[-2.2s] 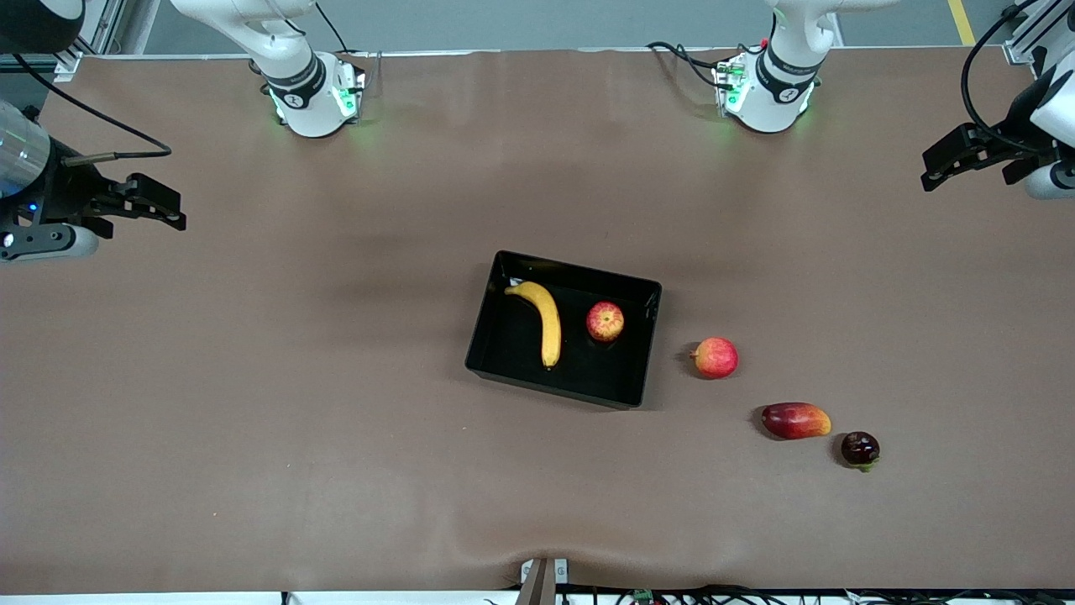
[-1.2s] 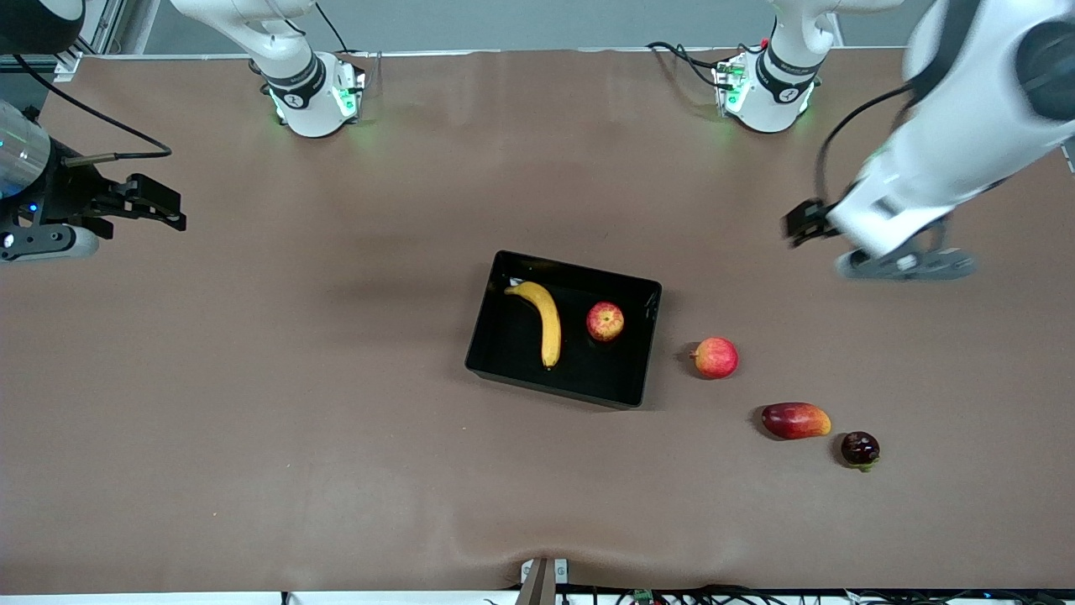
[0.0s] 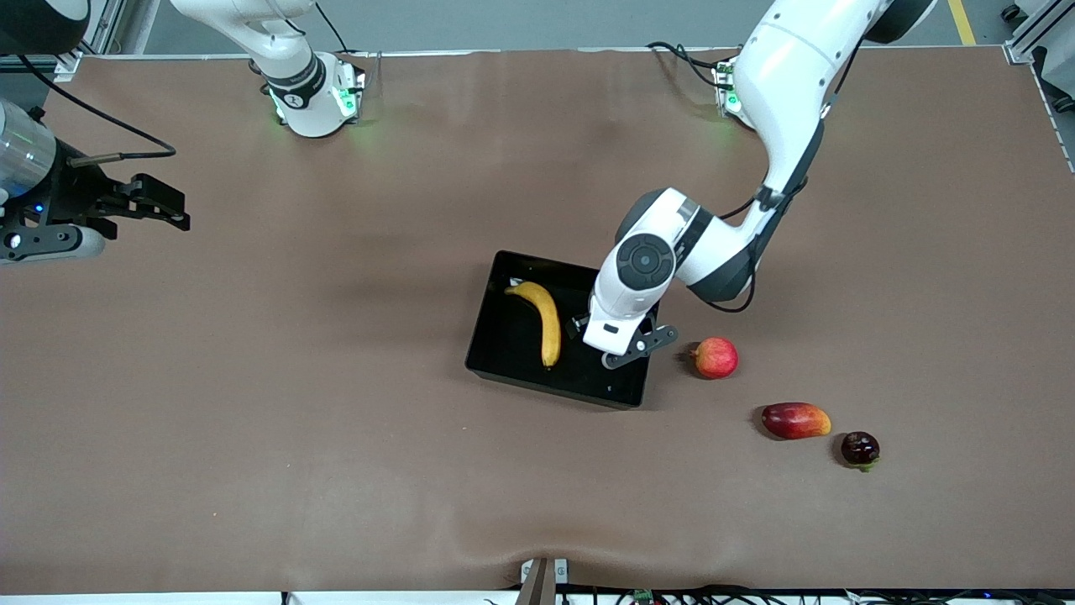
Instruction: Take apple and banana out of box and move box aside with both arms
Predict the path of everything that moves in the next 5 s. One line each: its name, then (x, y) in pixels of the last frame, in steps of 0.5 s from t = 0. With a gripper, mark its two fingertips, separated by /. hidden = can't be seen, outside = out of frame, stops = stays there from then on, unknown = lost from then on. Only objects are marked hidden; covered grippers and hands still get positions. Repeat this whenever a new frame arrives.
red-yellow apple: hidden hidden hidden (781, 344) (793, 344) (806, 344) (789, 350) hidden hidden hidden (789, 350)
robot's left gripper: (582, 331)/(624, 312) (584, 327)/(618, 312) (588, 340)/(621, 326) (718, 344)/(760, 332) (781, 339)/(819, 326) (789, 347)/(821, 335) (772, 354)/(812, 341) (699, 336)/(747, 324) (566, 324)/(615, 322) (532, 322)/(577, 323) (524, 317)/(559, 318)

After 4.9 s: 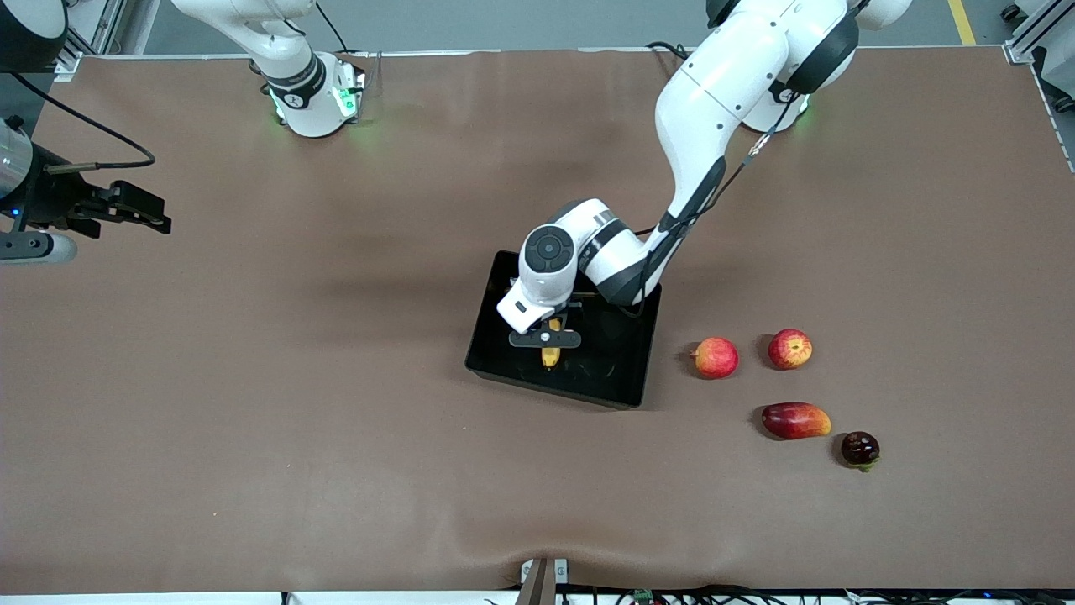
yellow banana: (543, 319) (604, 333) (666, 347) (726, 358) (775, 355) (824, 353) (857, 351) stops
black box: (564, 329) (564, 332) (563, 334) (563, 336) (563, 336) (563, 336) (563, 336) (563, 337) (566, 342) (519, 341) (400, 336)
robot's left gripper: (523, 317)/(564, 318) (528, 327)/(546, 327) (564, 351)/(585, 350) (747, 361)/(770, 360) (846, 356)/(867, 356) (855, 351)/(874, 352) (865, 365)/(913, 368) (923, 350)/(993, 351) (953, 265)/(1034, 260) (952, 217)/(1029, 211) (927, 215)/(1002, 210)
robot's right gripper: (105, 230)/(169, 226) (109, 230)/(173, 225) (169, 260)/(225, 253) (251, 306)/(301, 297) (323, 326)/(373, 321) (413, 334)/(460, 334) (461, 335)/(506, 337) (465, 333)/(501, 338) (484, 334)/(486, 335) (438, 333)/(439, 333) (320, 330)/(321, 330)

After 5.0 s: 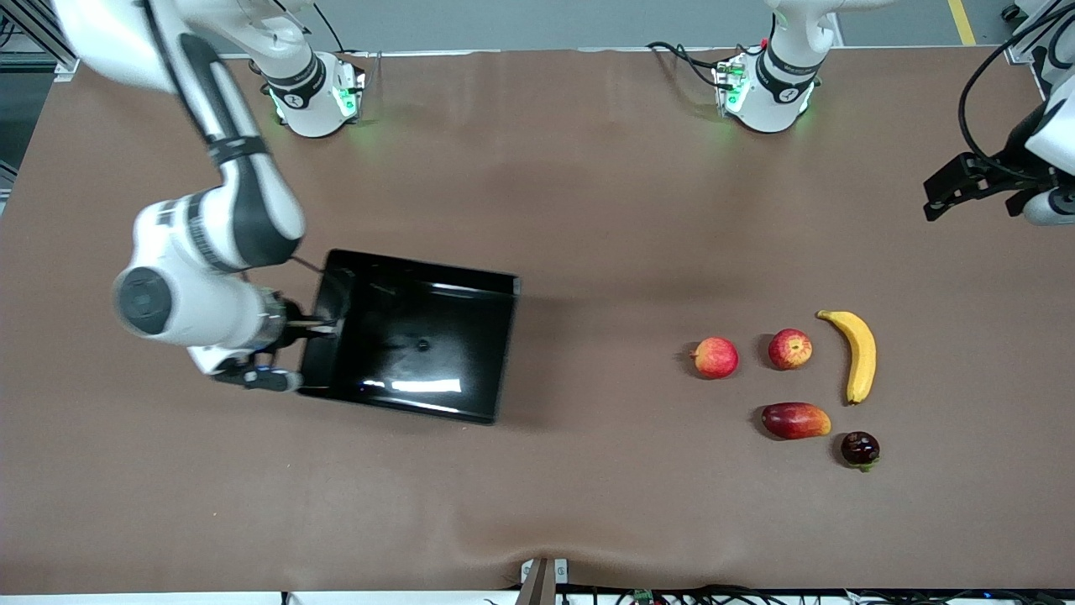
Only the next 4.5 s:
black box: (410, 336) (303, 335) (256, 347) (234, 352) stops
robot's left gripper: (930, 216)/(1005, 211) (923, 203)/(997, 196) (922, 202)/(996, 195) (917, 202)/(991, 195) (914, 201)/(987, 195) (912, 201)/(986, 195) (912, 199)/(985, 193) (911, 199)/(984, 192) (923, 197)/(998, 190) (924, 197)/(1000, 190)
robot's right gripper: (330, 329)/(331, 329) (231, 337)/(232, 337) (178, 350)/(179, 350) (161, 354)/(162, 354) (153, 356)/(168, 356) (109, 351)/(156, 346) (159, 337)/(210, 328) (116, 292)/(175, 285) (98, 223)/(163, 219) (95, 193)/(160, 195)

